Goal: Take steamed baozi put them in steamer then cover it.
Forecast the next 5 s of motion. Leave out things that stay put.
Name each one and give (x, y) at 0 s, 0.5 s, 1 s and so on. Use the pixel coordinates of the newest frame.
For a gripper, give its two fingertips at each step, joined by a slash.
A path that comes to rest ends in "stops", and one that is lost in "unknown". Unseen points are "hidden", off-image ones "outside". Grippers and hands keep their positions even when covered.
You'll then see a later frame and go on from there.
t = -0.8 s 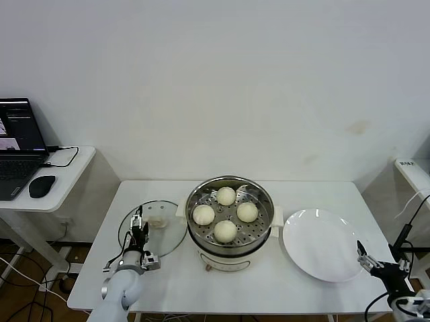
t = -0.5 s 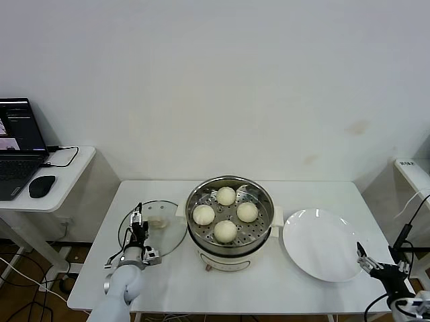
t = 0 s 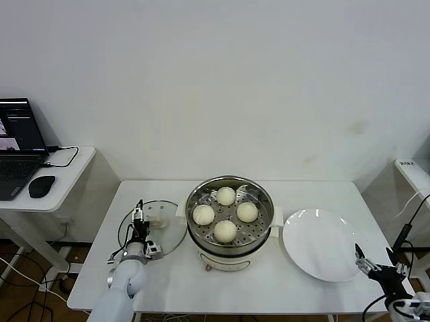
glass lid with cream handle: (153, 228) (152, 228) (152, 228) (145, 231) (140, 221) (135, 212) (139, 204) (182, 203) (215, 203) (230, 206) (232, 209)
robot's left gripper: (137, 192)/(143, 208) (136, 193)/(141, 208) (140, 201)/(142, 206) (134, 205)/(134, 207) (112, 204)/(112, 205) (91, 189)/(92, 190) (121, 173)/(122, 174) (166, 171)/(167, 173) (202, 168)/(203, 170) (218, 171)/(219, 173) (223, 175)/(223, 177)
robot's right gripper: (385, 240)/(355, 234) (385, 241)/(355, 236) (386, 243)/(356, 237) (388, 245)/(358, 239) (386, 240)/(356, 233) (381, 237)/(352, 231) (375, 237)/(346, 231) (371, 237)/(342, 231) (367, 235)/(338, 229) stops

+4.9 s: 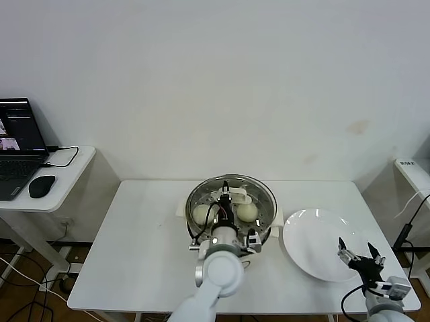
robot's left gripper: (222, 174)/(222, 176) (221, 177)/(221, 179) (220, 178)/(220, 179) (221, 179)/(221, 181) (222, 178)/(222, 182) (220, 171)/(224, 188) (216, 172)/(221, 193) (195, 172)/(204, 194) (144, 180)/(168, 198) (122, 227)/(151, 235) (114, 251)/(144, 255)
robot's right gripper: (365, 234)/(338, 228) (366, 235)/(338, 228) (367, 236)/(339, 229) (368, 236)/(340, 230) (368, 236)/(340, 230) (368, 237)/(340, 231) (370, 239)/(341, 233) (363, 241)/(335, 236) (336, 240)/(309, 240) (321, 244)/(295, 246) (314, 245)/(287, 248)

